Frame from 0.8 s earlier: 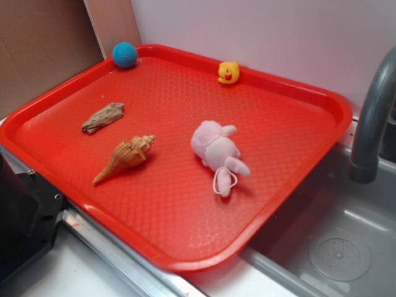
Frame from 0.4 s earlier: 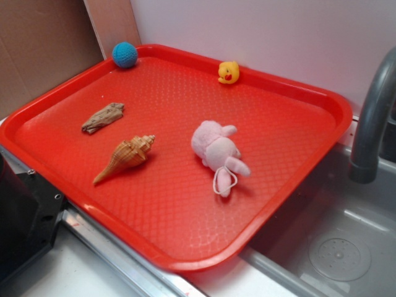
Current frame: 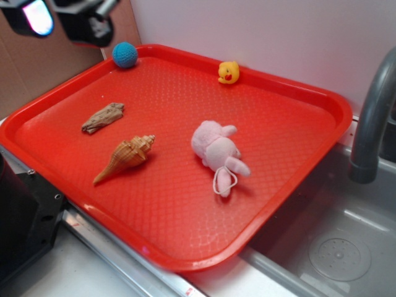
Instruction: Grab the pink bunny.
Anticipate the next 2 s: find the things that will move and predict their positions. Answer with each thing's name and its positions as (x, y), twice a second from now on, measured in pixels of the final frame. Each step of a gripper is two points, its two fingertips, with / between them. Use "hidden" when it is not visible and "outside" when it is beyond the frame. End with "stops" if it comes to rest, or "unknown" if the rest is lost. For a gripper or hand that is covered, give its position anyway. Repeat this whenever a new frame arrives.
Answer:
pink plush bunny: (218, 153) (218, 153) (225, 152) (214, 138) (207, 130)
robot's right gripper: (51, 43)/(96, 49) (145, 105)/(197, 110) (192, 150)/(239, 164) (208, 161)/(243, 172) (173, 118)/(199, 127)

